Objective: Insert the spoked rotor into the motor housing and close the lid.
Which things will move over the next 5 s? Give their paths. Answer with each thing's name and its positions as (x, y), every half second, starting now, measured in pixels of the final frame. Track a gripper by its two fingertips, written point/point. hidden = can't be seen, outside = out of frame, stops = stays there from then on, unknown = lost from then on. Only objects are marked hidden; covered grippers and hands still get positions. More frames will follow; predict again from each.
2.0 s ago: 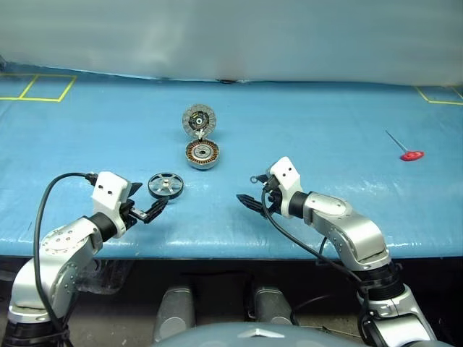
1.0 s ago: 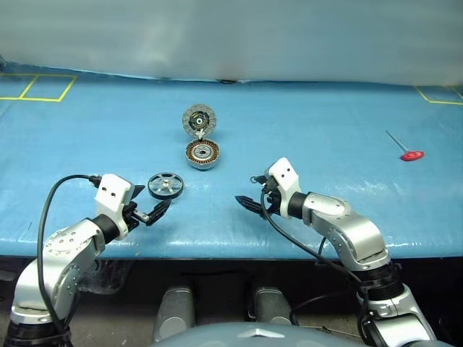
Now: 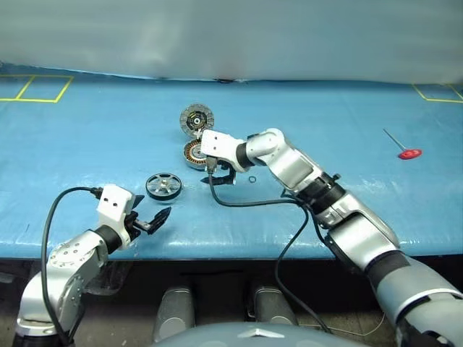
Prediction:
motor housing with copper coils: (200, 154) (199, 154) (197, 154) (197, 154) (197, 154) (197, 154) (197, 154) (198, 155) (196, 157) (200, 176) (210, 192)
round hinged lid: (197, 121) (196, 121) (194, 121) (193, 121) (193, 121) (193, 121) (193, 121) (194, 121) (192, 124) (193, 142) (205, 158)
left gripper: (145, 195)/(171, 207) (145, 202)/(172, 212) (145, 206)/(173, 215) (145, 209)/(173, 218) (145, 212)/(173, 220) (146, 213)/(174, 220) (146, 212)/(175, 220) (149, 213)/(177, 220) (153, 208)/(181, 216) (158, 206)/(186, 215) (158, 202)/(186, 211)
right gripper: (200, 180)/(211, 152) (192, 169)/(198, 141) (189, 169)/(195, 140) (188, 170)/(194, 141) (188, 172)/(195, 143) (191, 175)/(196, 145) (190, 174)/(195, 145) (190, 168)/(195, 147) (190, 170)/(194, 150) (195, 189)/(199, 169) (205, 206)/(209, 185)

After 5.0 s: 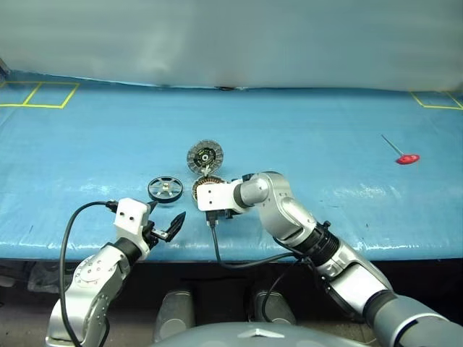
motor housing with copper coils: (210, 192) (212, 198) (209, 200) stops
round hinged lid: (205, 158) (207, 162) (202, 164) stops
small metal ring: hidden hidden (250, 184) (252, 184) (252, 184) hidden (252, 184) (251, 184) (251, 184) (248, 178) (237, 170)
left gripper: (158, 202)/(186, 211) (158, 204)/(186, 214) (161, 205)/(188, 215) (162, 205)/(190, 216) (164, 205)/(192, 217) (165, 205)/(192, 218) (166, 207)/(192, 220) (168, 202)/(195, 218) (168, 202)/(195, 218) (169, 203)/(196, 220) (169, 205)/(196, 223)
right gripper: (205, 206)/(209, 185) (208, 213)/(211, 192) (206, 229)/(209, 192) (207, 230)/(210, 193) (207, 228)/(210, 191) (209, 221)/(218, 187) (229, 178)/(249, 156) (231, 179)/(258, 170) (240, 182)/(259, 175) (245, 179)/(251, 176) (235, 171)/(240, 168)

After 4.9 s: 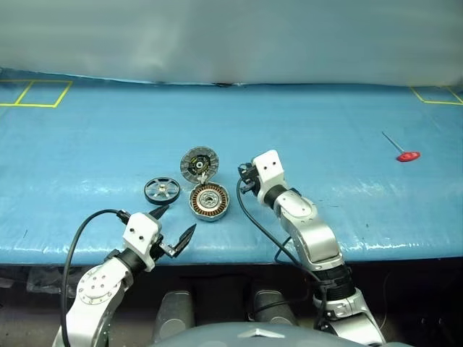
small metal ring: (242, 168) (216, 179) (208, 196) (208, 198) (208, 198) (208, 198) (209, 198) hidden (209, 198) stops
left gripper: (169, 205)/(196, 223) (167, 206)/(195, 222) (167, 212)/(193, 229) stops
right gripper: (239, 169)/(245, 166) (215, 181)/(219, 176) (207, 197)/(211, 194) (206, 200)/(211, 196) (205, 200)/(210, 196) (205, 200)/(210, 196) (198, 205)/(215, 189) (198, 196)/(213, 181) (204, 189)/(209, 184) (206, 194)/(209, 192) (206, 198)/(208, 195)

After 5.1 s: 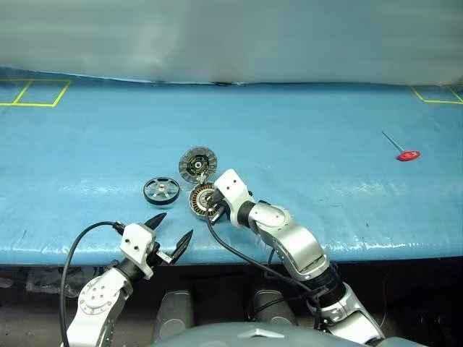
left gripper: (166, 213)/(193, 229) (166, 213)/(193, 229) (161, 204)/(187, 223) (152, 189)/(177, 212) (137, 168)/(158, 193) (146, 162)/(155, 189) (154, 171)/(158, 197) (159, 171)/(162, 193) (165, 171)/(166, 189) (166, 172)/(166, 189) (166, 179)/(166, 194)
right gripper: (205, 198)/(208, 196) (206, 199)/(209, 197) (206, 197)/(208, 194) (205, 189)/(207, 187) (202, 189)/(203, 187) (203, 196)/(204, 194) (208, 199)/(209, 197) (208, 202)/(209, 200) stops

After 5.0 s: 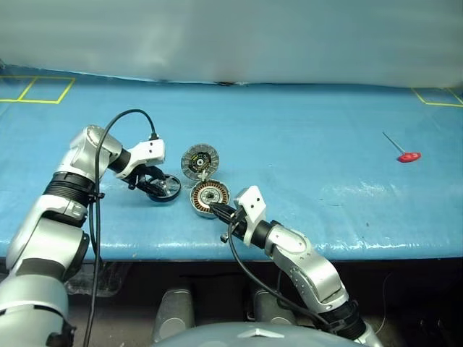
spoked rotor: (163, 188) (161, 190) (150, 192) (145, 201) (181, 191) (199, 185) (204, 189) (206, 191) (207, 192) (208, 194) (210, 196)
left gripper: (166, 179)/(166, 194) (164, 181)/(164, 196) (151, 184)/(151, 197) (145, 191)/(144, 205) (178, 182)/(178, 197) (195, 176)/(196, 190) (201, 180)/(202, 193) (204, 181)/(204, 195) (207, 183)/(205, 199) (209, 184)/(205, 206) (211, 186)/(207, 211)
right gripper: (208, 205)/(210, 203) (208, 204)/(209, 202) (207, 201)/(209, 199) (216, 196)/(217, 194) (218, 195)/(219, 193) (220, 197)/(222, 195) (228, 199)/(229, 196) (232, 206)/(234, 204) (233, 208)/(234, 206) stops

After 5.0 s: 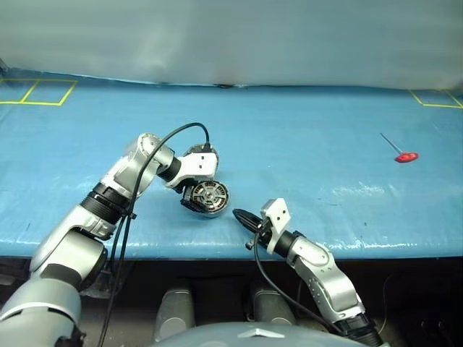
round hinged lid: (200, 162) (198, 163) (199, 163) (199, 163) (196, 163) (196, 163) (197, 163) (197, 163) (198, 164) (204, 170) (210, 183)
left gripper: (211, 186)/(207, 211) (205, 183)/(208, 202) (194, 205)/(195, 207) (182, 207)/(183, 210) (180, 208)/(182, 210) (164, 188)/(166, 190) (140, 158)/(141, 160) (170, 149)/(171, 151) (191, 154)/(192, 156) (201, 161)/(201, 164) (211, 173)/(210, 176)
right gripper: (232, 211)/(234, 209) (234, 210)/(235, 207) (236, 185)/(237, 183) (203, 186)/(205, 184) (198, 191)/(200, 188) (209, 201)/(211, 199) (224, 213)/(226, 210) (233, 214)/(235, 212) (233, 212)/(235, 210) stops

